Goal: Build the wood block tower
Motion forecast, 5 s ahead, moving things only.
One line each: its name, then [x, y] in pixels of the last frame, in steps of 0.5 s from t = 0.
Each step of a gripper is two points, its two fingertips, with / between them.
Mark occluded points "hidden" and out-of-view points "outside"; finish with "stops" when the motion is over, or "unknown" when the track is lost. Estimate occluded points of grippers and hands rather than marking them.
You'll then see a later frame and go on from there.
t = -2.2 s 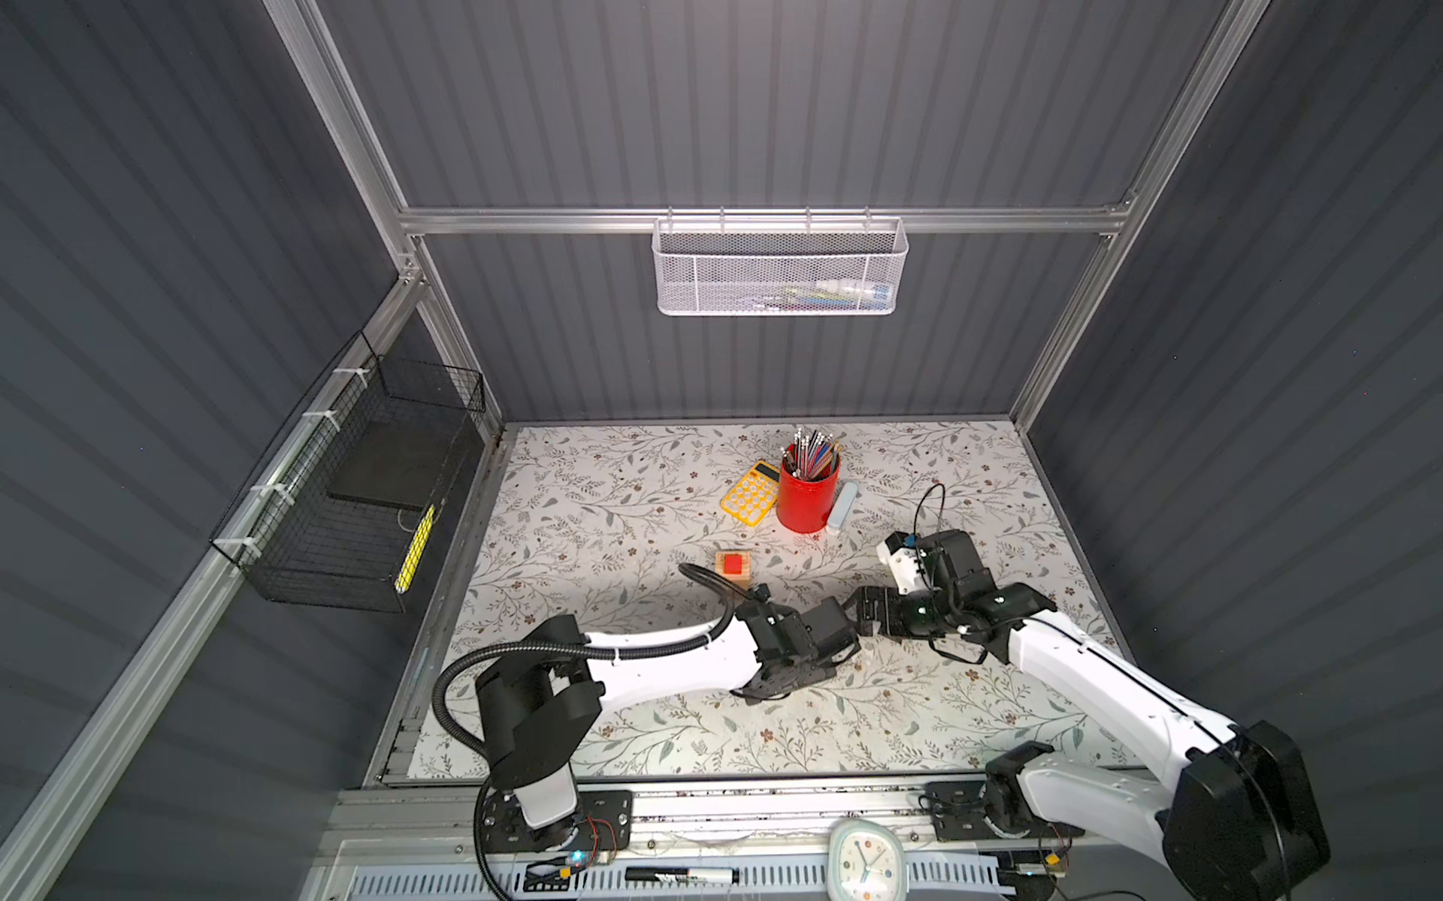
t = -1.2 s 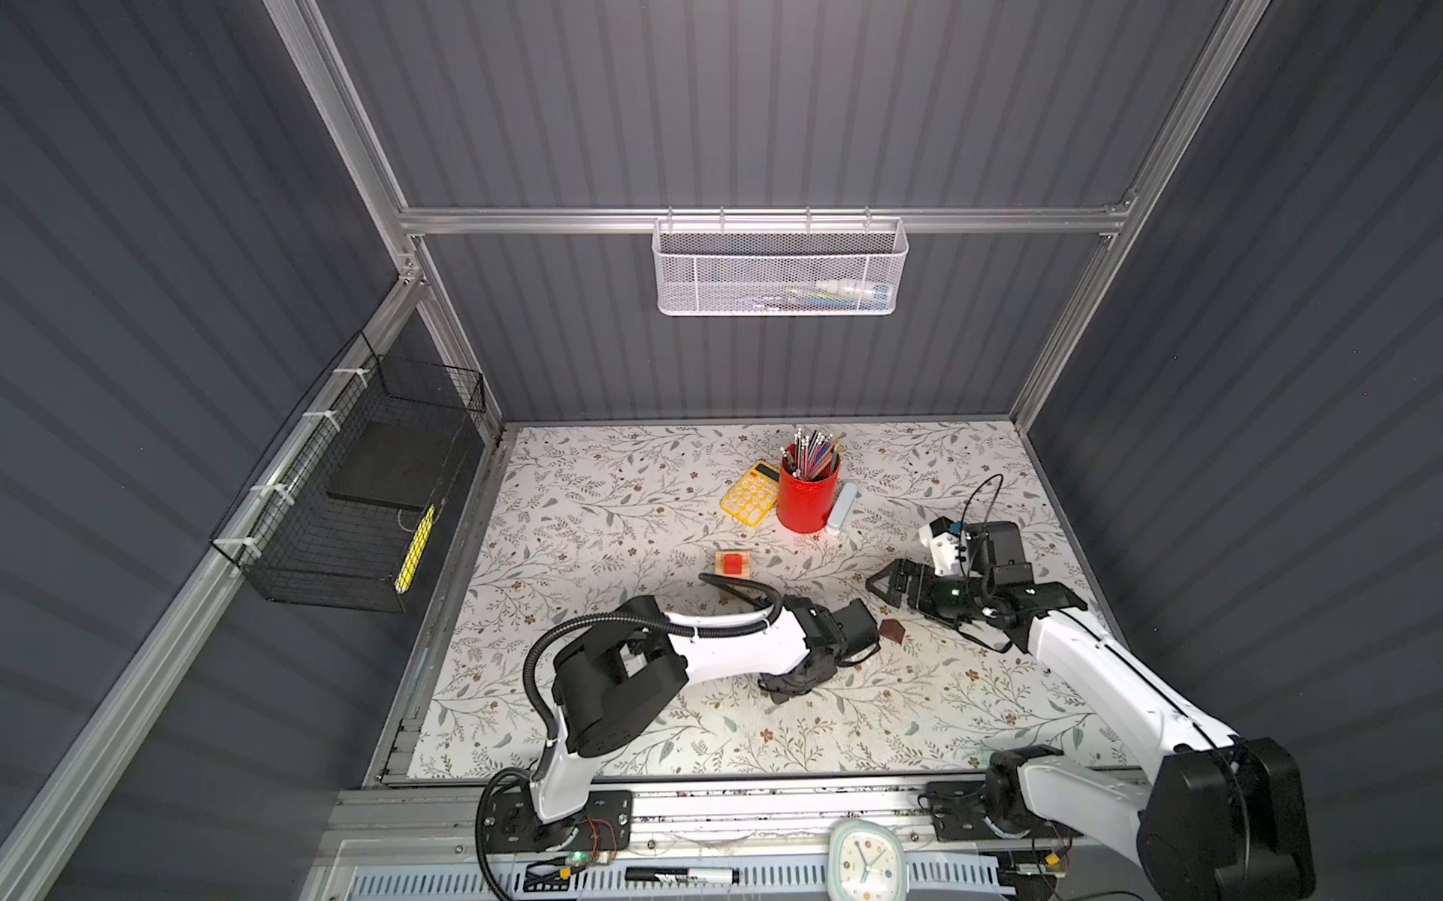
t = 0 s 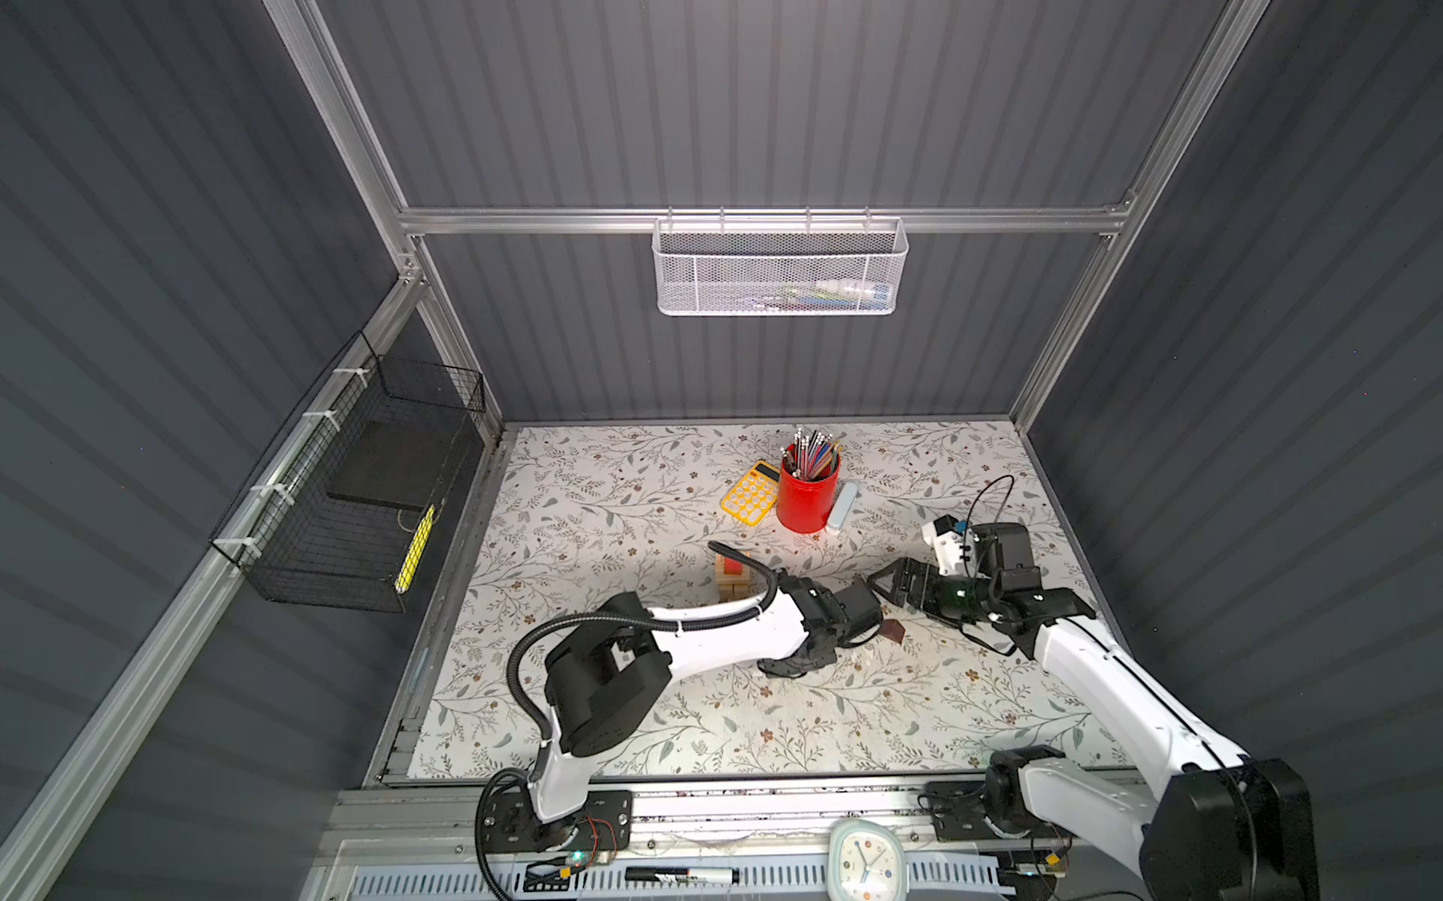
robot's left gripper: [781, 658]/[798, 654] [744, 580]/[762, 581] [721, 550]/[738, 551] stops
robot's right gripper: [870, 580]/[906, 594] [851, 581]/[889, 590] [834, 581]/[873, 589] stops

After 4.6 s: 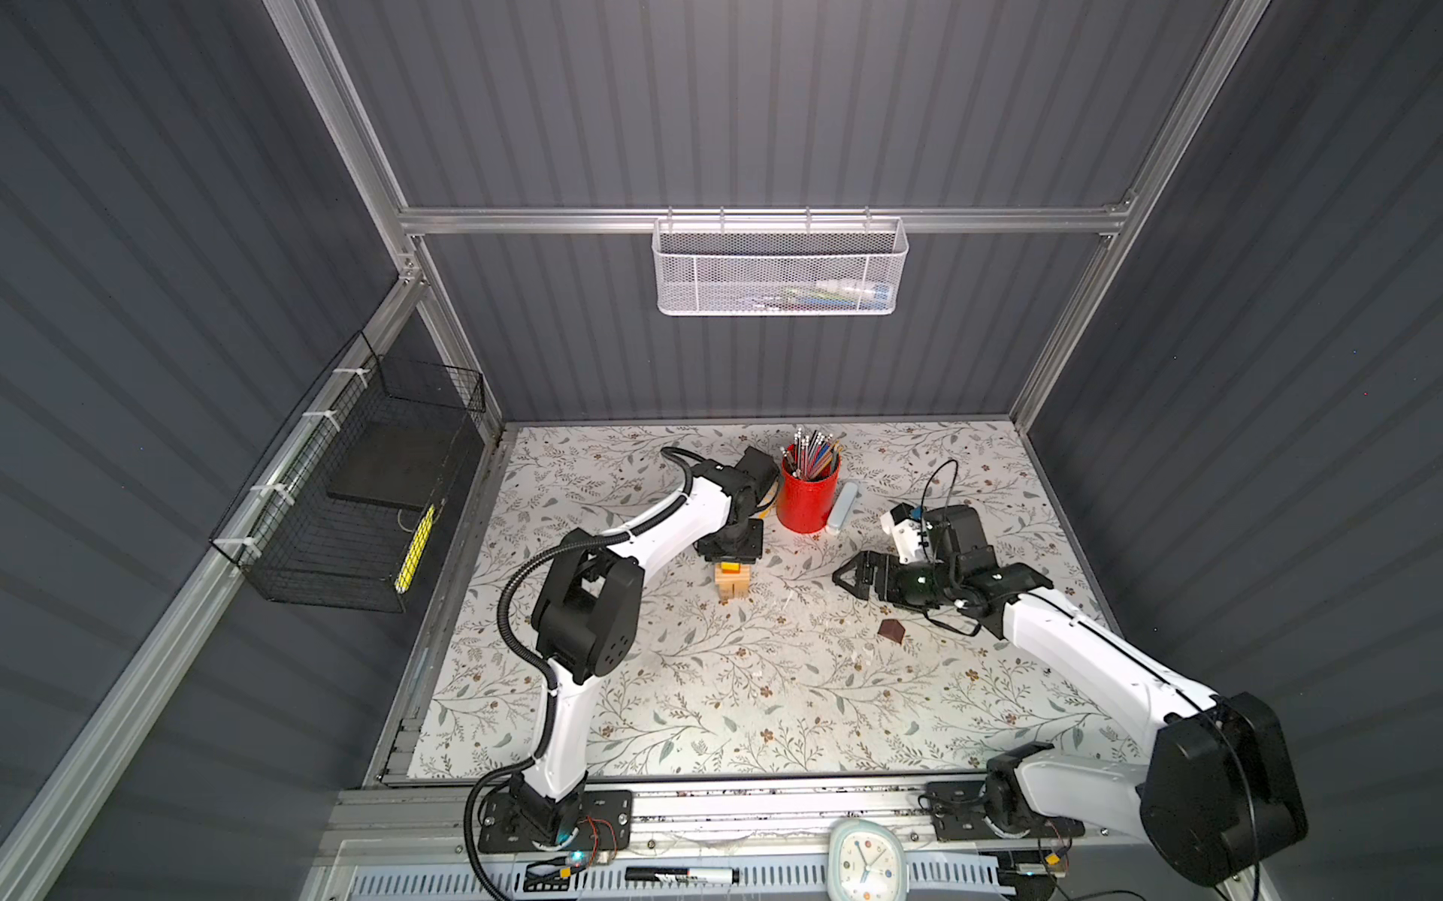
robot's left gripper: [722, 557]/[743, 558] [723, 554]/[743, 554] [722, 556]/[744, 556] [724, 558]/[743, 558] [723, 558]/[742, 558] [712, 551]/[754, 552] [699, 555]/[757, 552] [698, 578]/[756, 573] [693, 576]/[752, 568] [684, 576]/[744, 568] [681, 577]/[740, 570]
robot's right gripper: [834, 577]/[873, 585] [834, 577]/[873, 585] [835, 577]/[874, 585] [835, 576]/[874, 584] [835, 576]/[874, 584] [842, 574]/[885, 581] [854, 568]/[900, 582] [855, 583]/[900, 600] [851, 613]/[897, 627] [846, 639]/[893, 643] [855, 634]/[889, 635]

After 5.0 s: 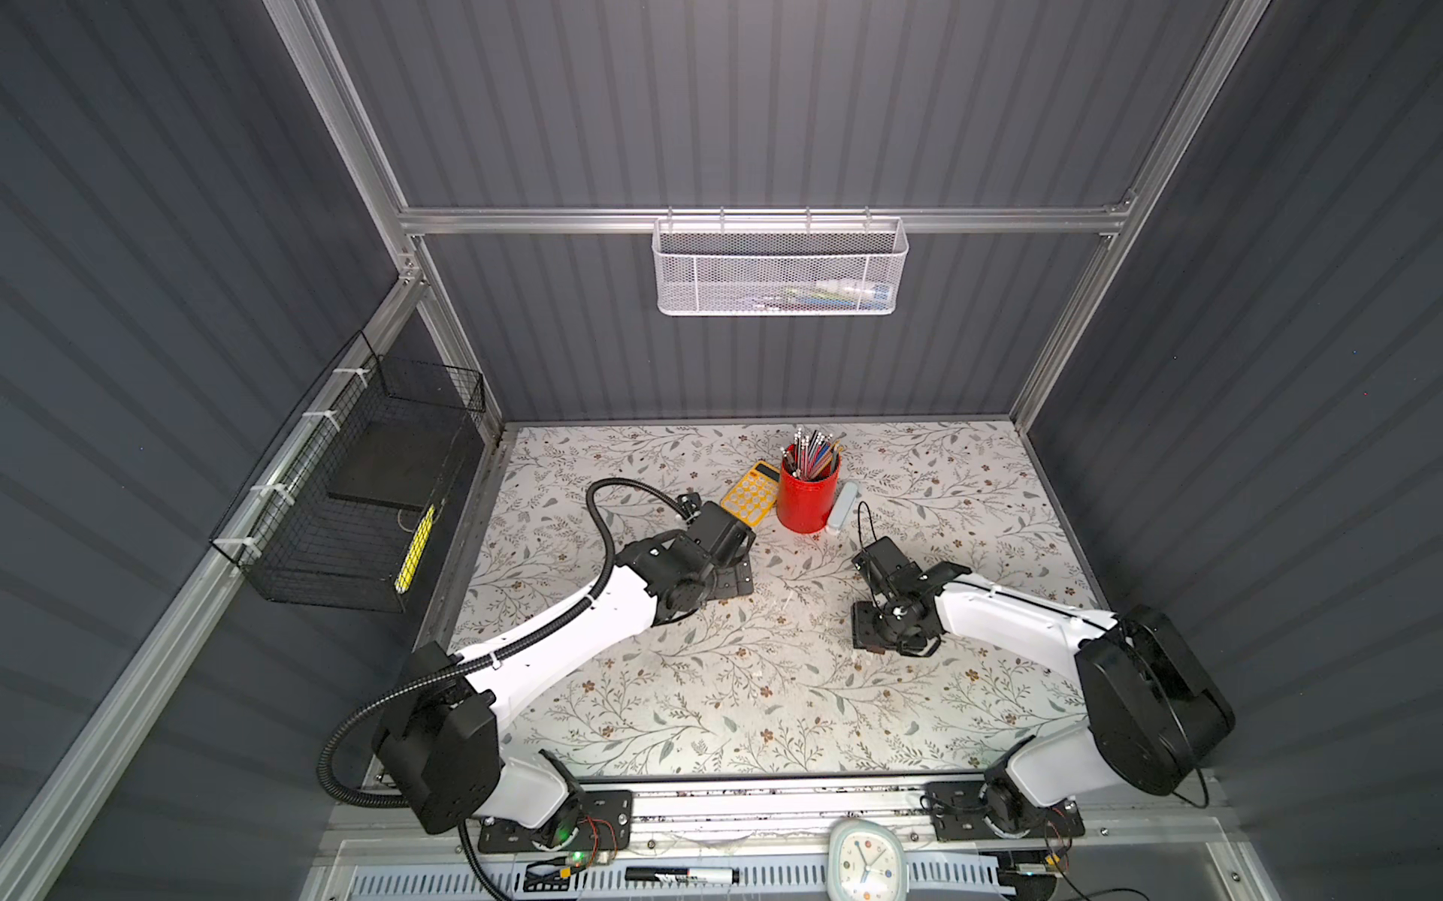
robot's left gripper: [681, 577]/[740, 570] [680, 577]/[739, 570] [679, 577]/[738, 569] [679, 576]/[738, 569] [678, 577]/[737, 569] [677, 576]/[736, 569] [648, 571]/[708, 559] [621, 593]/[682, 576] [610, 597]/[670, 577] stops
robot's right gripper: [855, 634]/[889, 635] [865, 634]/[887, 635] [864, 631]/[883, 633] [865, 632]/[883, 633] [867, 636]/[886, 638] [864, 624]/[880, 624] [814, 576]/[826, 567] [755, 559]/[760, 545] [734, 556]/[734, 541] stops

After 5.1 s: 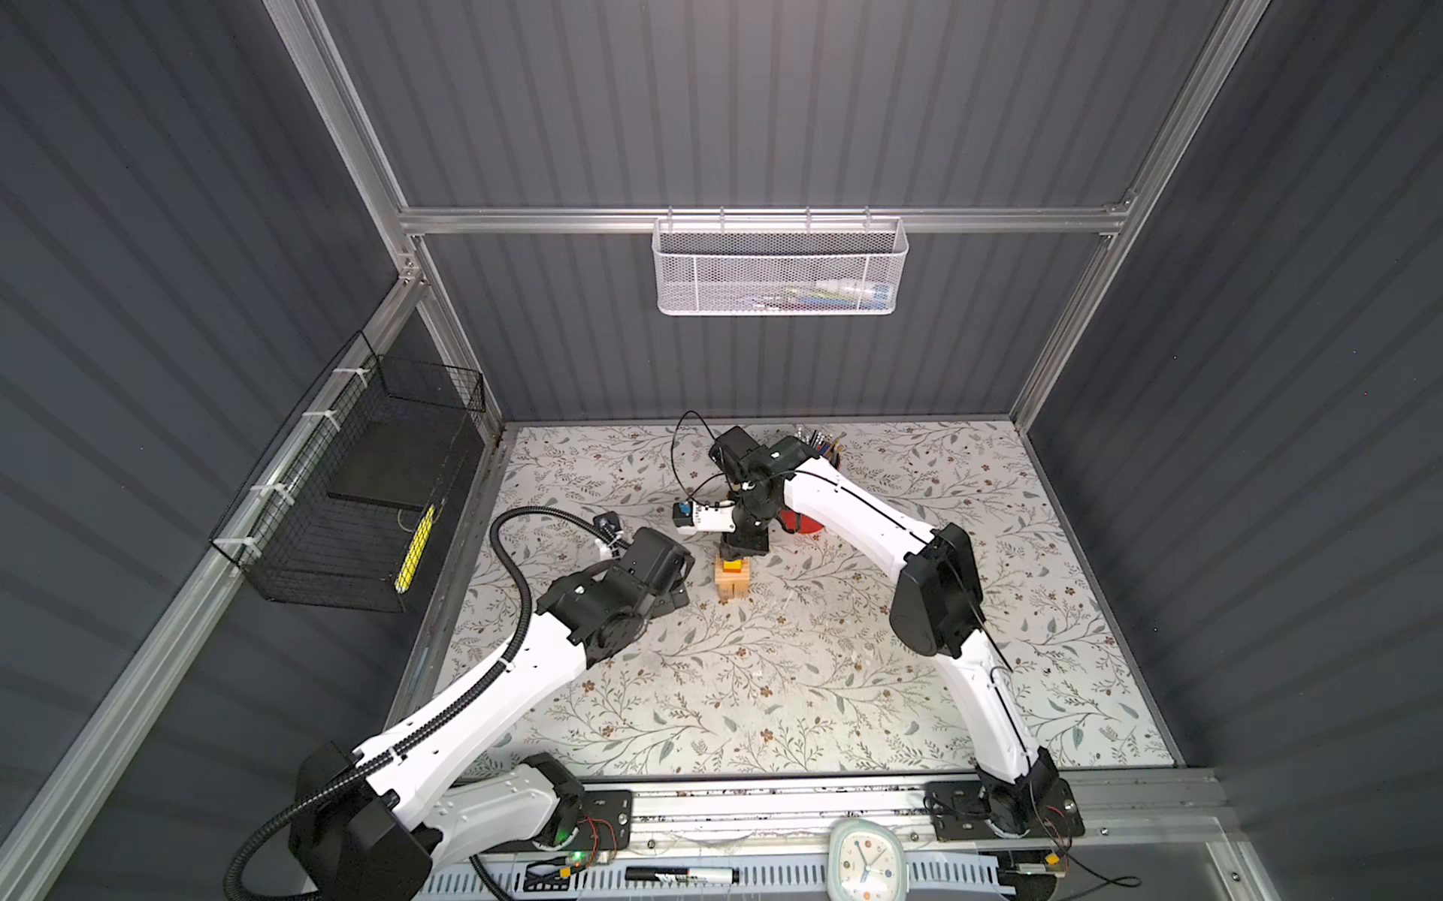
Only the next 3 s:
robot's left gripper: [606, 597]/[667, 578] [606, 597]/[667, 578] [606, 597]/[667, 578] [606, 591]/[667, 571] [554, 567]/[611, 539] [545, 582]/[599, 573] [540, 554]/[594, 543]
robot's right gripper: [726, 558]/[726, 543] [727, 561]/[727, 542] [726, 562]/[726, 539] [744, 513]/[756, 484] [933, 533]/[989, 540] [960, 534]/[1014, 546] [949, 529]/[1004, 536]

